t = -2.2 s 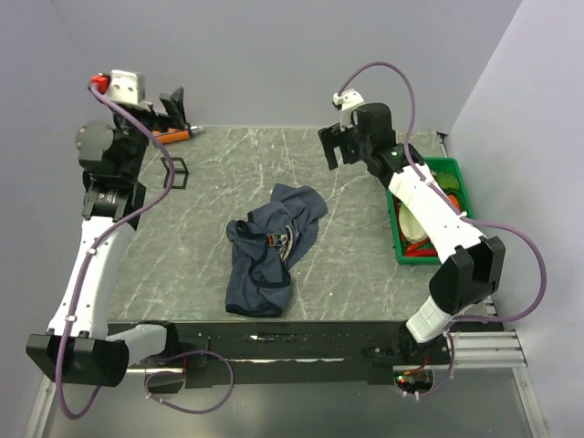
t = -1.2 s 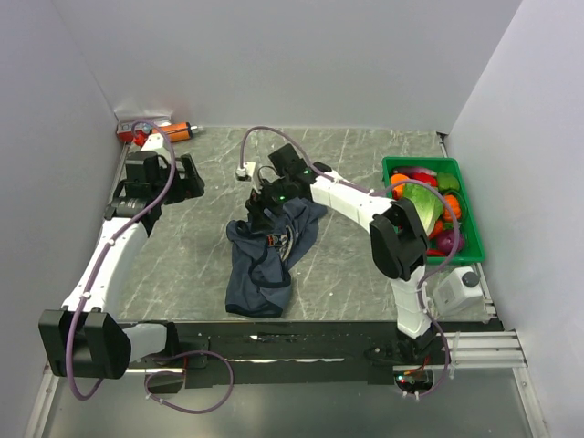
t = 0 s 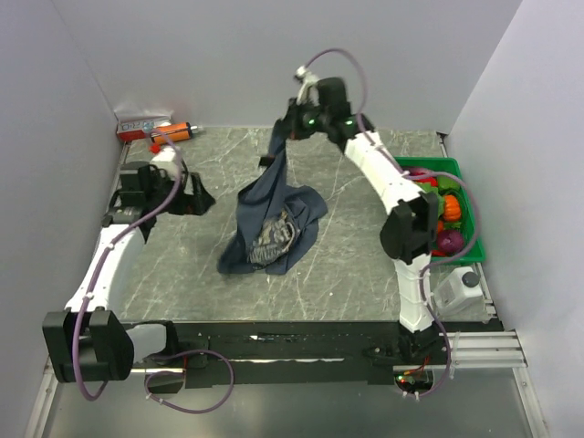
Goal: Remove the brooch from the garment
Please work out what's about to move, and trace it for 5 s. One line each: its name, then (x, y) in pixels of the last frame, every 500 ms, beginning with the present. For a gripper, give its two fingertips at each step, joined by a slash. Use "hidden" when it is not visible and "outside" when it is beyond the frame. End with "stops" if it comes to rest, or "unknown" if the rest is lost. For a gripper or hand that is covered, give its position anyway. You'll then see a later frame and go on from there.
navy printed tank top: (273, 215) (276, 212) (276, 216) (276, 217) (276, 218) (276, 218) (285, 188) (316, 113) (353, 87) (366, 103) (348, 113)
gold brooch: hidden (308, 200) (310, 207) (311, 209) (311, 211) (311, 211) (316, 176) (341, 97) (377, 82) (385, 99) (365, 114)
robot's left gripper: (189, 197)/(214, 200) (231, 193)/(251, 199) (260, 179)/(271, 179) (278, 179)/(286, 177) (274, 162)/(283, 158) (293, 177)/(297, 176) (264, 131)/(264, 131) outside (280, 1)/(280, 1) (310, 26)/(310, 26) outside
robot's right gripper: (274, 134)/(274, 134) (289, 131)/(289, 131) (299, 150)/(299, 150) (303, 157)/(303, 157) (306, 164)/(306, 164) (310, 167)/(310, 167) (343, 112)/(343, 112) outside outside outside outside

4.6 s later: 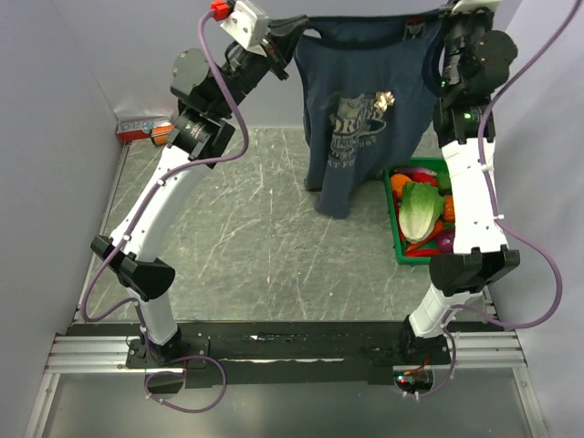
navy printed tank top: (367, 104) (340, 116) (313, 141) (292, 226) (292, 233) (292, 232) (292, 232) (292, 232) (291, 234) (290, 238) (288, 242)
gold brooch: (384, 100) (358, 119) (328, 149) (296, 193) (302, 193) (302, 193) (302, 193) (302, 193) (303, 195) (302, 201) (302, 205)
robot's left gripper: (307, 17)/(307, 17) outside outside (234, 99)/(234, 99) (236, 123)/(254, 134) (204, 140)/(232, 149) (216, 245)/(233, 255) (224, 264)/(236, 273) (231, 277)/(231, 277) (201, 283)/(201, 283) (203, 220)/(207, 229)
robot's right gripper: outside outside outside (340, 118)/(340, 118) (321, 132)/(340, 120) (332, 169)/(353, 149) (342, 255)/(353, 231) (347, 293)/(352, 269) (354, 282)/(354, 282) (370, 291)/(370, 290) (361, 267)/(362, 247)

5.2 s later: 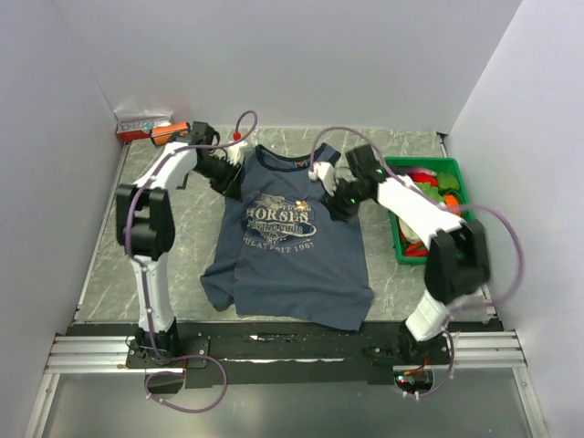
robot's left gripper: (239, 199)/(243, 201) (248, 209)/(251, 210) (233, 211)/(241, 213) (269, 172)/(275, 174) (251, 191)/(257, 190) (253, 195)/(259, 194) (249, 198)/(256, 197) (247, 198)/(254, 198) (246, 198)/(254, 198) (247, 186)/(256, 191) (283, 196)/(288, 198)
robot's right gripper: (332, 219)/(337, 209) (334, 218)/(337, 213) (332, 238)/(334, 233) (313, 191)/(318, 185) (303, 199)/(306, 193) (291, 210)/(289, 204) (292, 213)/(289, 208) (294, 213)/(293, 211) (291, 202)/(291, 202) (297, 218)/(297, 215) (320, 204)/(323, 202)

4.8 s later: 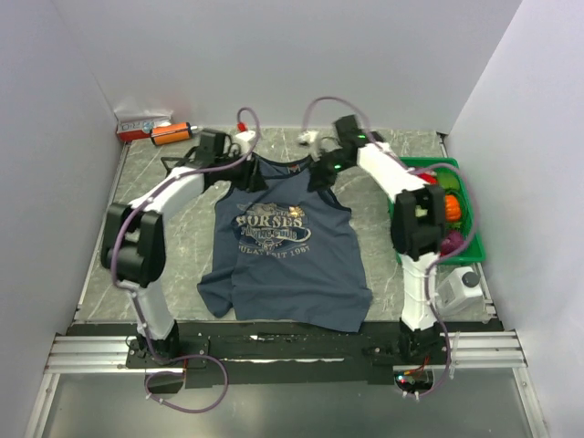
robot's left gripper: (263, 184)/(269, 188) (290, 205)/(295, 206) (288, 208)/(294, 208) (292, 207)/(295, 207) (293, 208)/(296, 208) (296, 201)/(296, 201) (292, 202)/(292, 202) (295, 202)/(295, 202) (295, 202)/(295, 202) (294, 201)/(294, 201) (289, 207)/(289, 207)
robot's right gripper: (308, 191)/(310, 187) (313, 215)/(317, 214) (313, 215)/(317, 214) (313, 215)/(317, 214) (313, 215)/(317, 214) (311, 214)/(315, 213) (304, 220)/(310, 210) (295, 212)/(298, 200) (299, 206)/(301, 199) (301, 212)/(304, 200) (305, 196)/(311, 186)

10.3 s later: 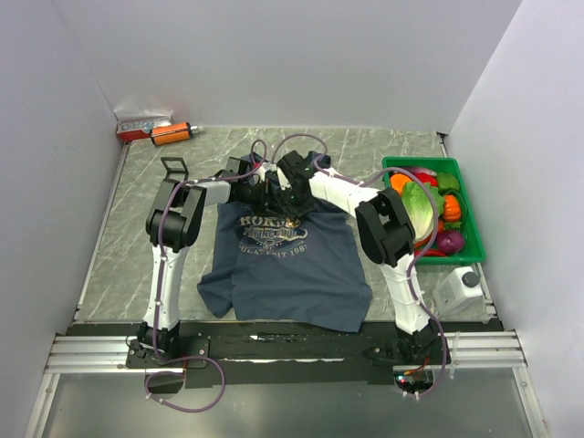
robot's left gripper: (287, 216)/(287, 216) (287, 215)/(287, 215) (286, 219)/(286, 219) (286, 219)/(286, 219) (286, 219)/(286, 219) (286, 219)/(286, 219) (286, 219)/(286, 219) (285, 218)/(285, 218) (286, 207)/(286, 207) (285, 211)/(285, 211) (275, 218)/(275, 218)
robot's right gripper: (293, 222)/(302, 217) (295, 223)/(305, 218) (291, 222)/(299, 219) (290, 222)/(299, 219) (291, 222)/(299, 219) (289, 223)/(298, 219) (289, 223)/(297, 219) (296, 215)/(308, 211) (303, 206)/(313, 197) (297, 224)/(303, 210) (303, 210)/(313, 198)

